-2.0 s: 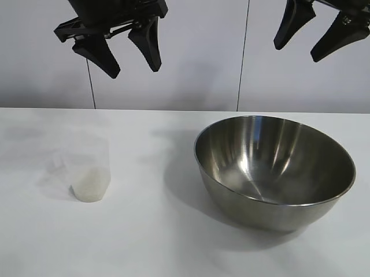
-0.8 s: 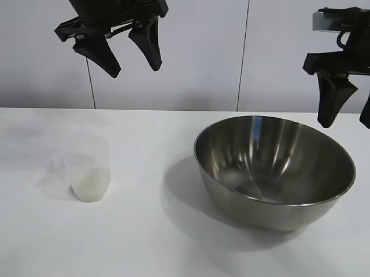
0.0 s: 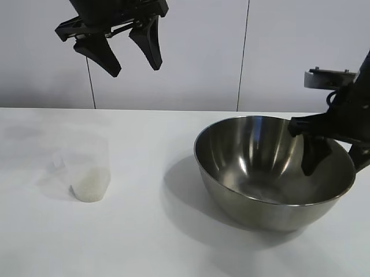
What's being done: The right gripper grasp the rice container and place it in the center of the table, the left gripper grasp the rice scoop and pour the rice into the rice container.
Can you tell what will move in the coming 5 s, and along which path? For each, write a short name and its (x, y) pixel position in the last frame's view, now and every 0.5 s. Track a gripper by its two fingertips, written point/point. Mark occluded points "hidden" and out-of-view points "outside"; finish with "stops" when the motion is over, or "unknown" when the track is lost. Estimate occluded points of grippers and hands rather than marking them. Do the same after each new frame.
stainless steel bowl: (275, 172) (260, 170) (241, 151) (211, 158) (196, 166) (194, 164) (193, 164) (194, 171) stops
robot's right gripper: (310, 186)/(333, 188) (309, 190)/(310, 190) (286, 159)/(286, 159) (255, 180)/(256, 180) (250, 183)/(251, 184) (250, 182)/(250, 182) (249, 182)/(250, 182) (236, 178)/(259, 187) (243, 160)/(267, 166) (279, 105)/(303, 112) (299, 48)/(324, 58)

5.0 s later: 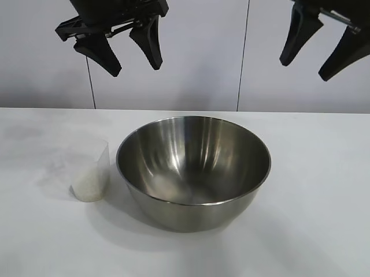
robot's left gripper: (126, 75)/(153, 70) (126, 75)/(153, 70) (126, 75)/(153, 70) (120, 70)/(147, 65) outside outside outside/(12, 48) (16, 134)/(44, 140) (11, 193)/(39, 201) (3, 192)/(32, 200) (18, 187)/(46, 193)
robot's right gripper: (298, 50)/(323, 60) (299, 46)/(324, 56) (298, 44)/(323, 55) (297, 43)/(322, 53) stops

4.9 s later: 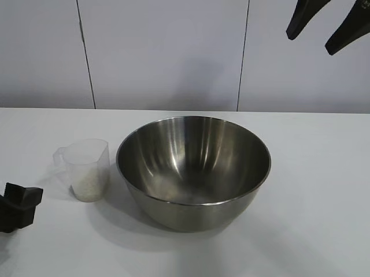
clear plastic rice scoop cup: (85, 169) (85, 169) (87, 169) (88, 165) (83, 156) (78, 148) (82, 117) (142, 98) (157, 94) (165, 91) (172, 89)
robot's left gripper: (14, 193)/(42, 200) (31, 191)/(57, 197) (43, 175)/(69, 180) (48, 167)/(73, 171) (60, 168)/(61, 169) (56, 136)/(56, 136) (62, 97)/(62, 97) (134, 72)/(134, 72) (163, 73)/(163, 73) (189, 75)/(189, 75) (190, 48)/(190, 48)
robot's right gripper: (298, 41)/(322, 51) (297, 41)/(322, 51) (297, 41)/(322, 50) (297, 41)/(322, 50) (297, 40)/(322, 50) (297, 40)/(321, 49) (296, 39)/(321, 48) (296, 38)/(320, 47) (294, 36)/(318, 46) stops

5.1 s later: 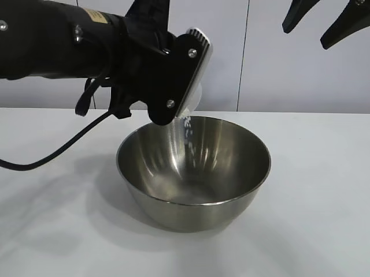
clear plastic rice scoop cup: (173, 88) (175, 85) (180, 83) hidden hidden hidden (77, 92) (70, 119) (66, 151) (66, 170) (65, 171)
robot's left gripper: (189, 44)/(189, 45) (189, 46)/(189, 47) (198, 48)/(198, 49) (166, 52)/(166, 53) (107, 28)/(107, 28) outside (67, 82)/(67, 82) (57, 129)/(57, 129) (59, 160)/(59, 160) (57, 162)/(59, 166) (35, 158)/(42, 168)

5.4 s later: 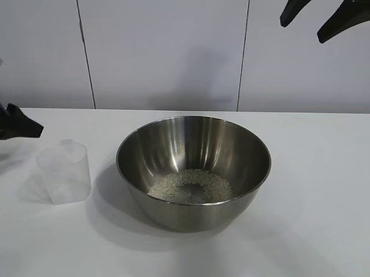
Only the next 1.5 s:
robot's left gripper: (28, 121)/(40, 118) (52, 52)/(59, 38) (53, 14)/(68, 8) (85, 44)/(108, 33)

